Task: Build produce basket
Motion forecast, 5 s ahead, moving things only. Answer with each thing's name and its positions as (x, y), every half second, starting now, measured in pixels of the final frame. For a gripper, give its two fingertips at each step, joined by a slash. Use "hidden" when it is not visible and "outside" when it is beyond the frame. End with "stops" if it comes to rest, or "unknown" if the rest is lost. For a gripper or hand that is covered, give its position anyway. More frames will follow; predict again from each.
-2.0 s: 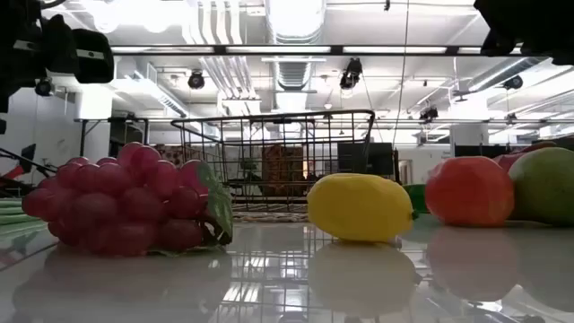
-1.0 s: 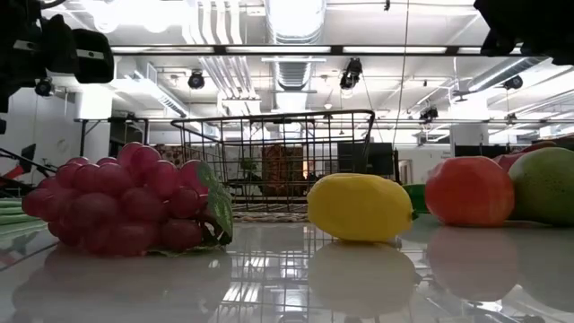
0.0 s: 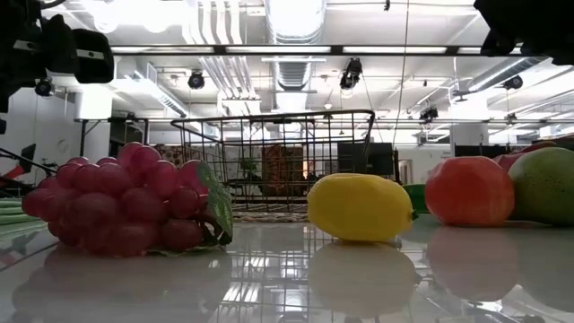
robot's left gripper: (57, 33)/(22, 25) (57, 33)/(22, 25) (57, 33)/(22, 25) (57, 33)/(22, 25) (57, 33)/(22, 25) outside outside outside outside outside outside
robot's right gripper: (473, 23)/(470, 24) (473, 23)/(470, 24) (473, 23)/(470, 24) (473, 23)/(470, 24) (473, 23)/(470, 24) (462, 30)/(460, 33) (463, 18)/(460, 22) (447, 5)/(445, 7) (416, 13)/(414, 16) (459, 39)/(455, 42) (473, 81)/(467, 85)

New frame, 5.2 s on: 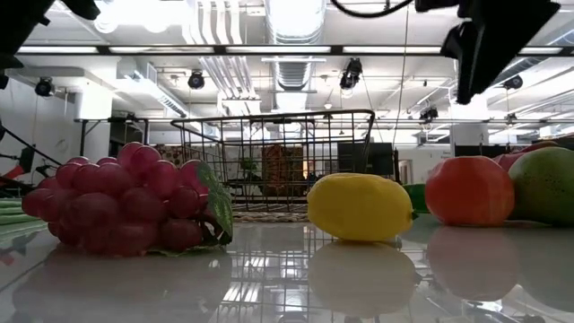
red apple: (469, 191) (470, 191) (471, 191) (413, 120) (317, 2) (288, 102) (276, 164) (262, 181) (258, 185) stops
robot's right gripper: (482, 100)/(469, 108) (498, 165)/(474, 160) (486, 183)/(466, 179) (468, 109)/(450, 124) outside/(317, 5) (279, 109)/(291, 115) (275, 161)/(287, 161) (254, 174)/(268, 174) (251, 174)/(269, 174) (257, 108)/(273, 111) (271, 48)/(275, 60)

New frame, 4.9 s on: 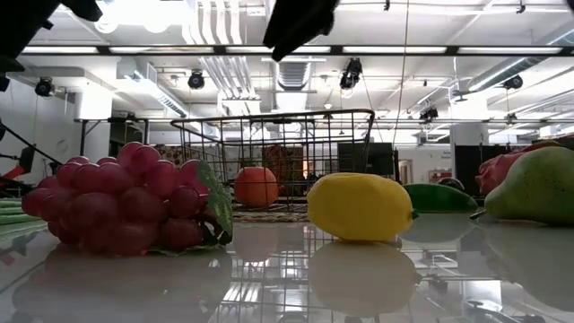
bunch of long green beans: (16, 213) (16, 213) (16, 213) (16, 213) (16, 213) (16, 213) (16, 213) (16, 213) (16, 213) (18, 211) (59, 164)
robot's left gripper: outside outside outside outside (187, 44)/(179, 18) (35, 133)/(46, 124) outside outside outside outside (73, 150)/(75, 149)
robot's right gripper: (274, 50)/(279, 61) (268, 57)/(266, 66) (324, 26)/(316, 35) (375, 17)/(360, 27) (387, 24)/(372, 32) (388, 37)/(372, 43) (389, 39)/(373, 45) (388, 37)/(372, 44) stops

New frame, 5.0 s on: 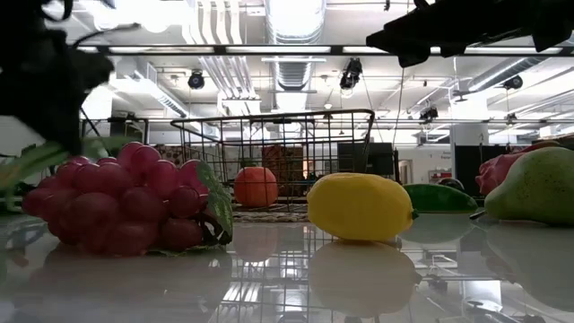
bunch of long green beans: (59, 164) (133, 93) (188, 58) (209, 43) (219, 43) (221, 45) (211, 46) (213, 42) (213, 36) (228, 22) (211, 38)
robot's left gripper: (73, 150)/(75, 149) (136, 59)/(137, 58) outside outside outside outside outside outside outside outside outside
robot's right gripper: (387, 34)/(372, 43) outside/(355, 12) outside outside outside outside outside outside outside outside outside

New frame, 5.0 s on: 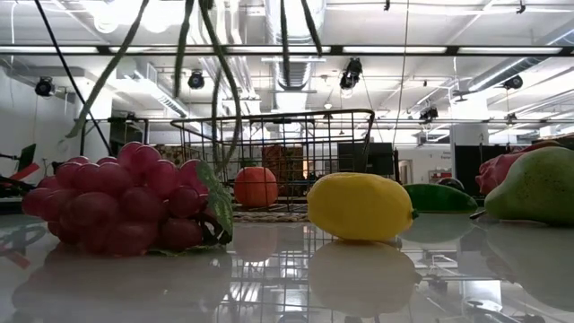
bunch of long green beans: (211, 38) (221, 44) (216, 45) (190, 40) (165, 40) (163, 38) (168, 31) (177, 31) (194, 36) (198, 53) (221, 77)

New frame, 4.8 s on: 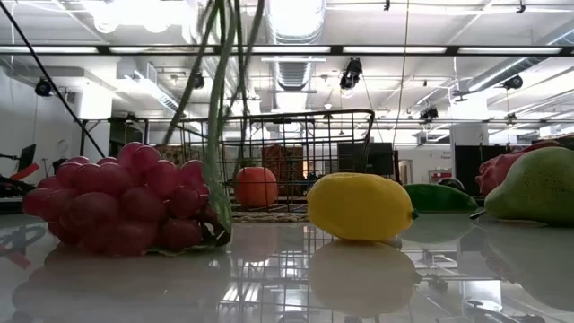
bunch of long green beans: (219, 72) (224, 85) (220, 81) (216, 77) (202, 65) (185, 52) (181, 55) (172, 58) (177, 58) (186, 55) (192, 52)

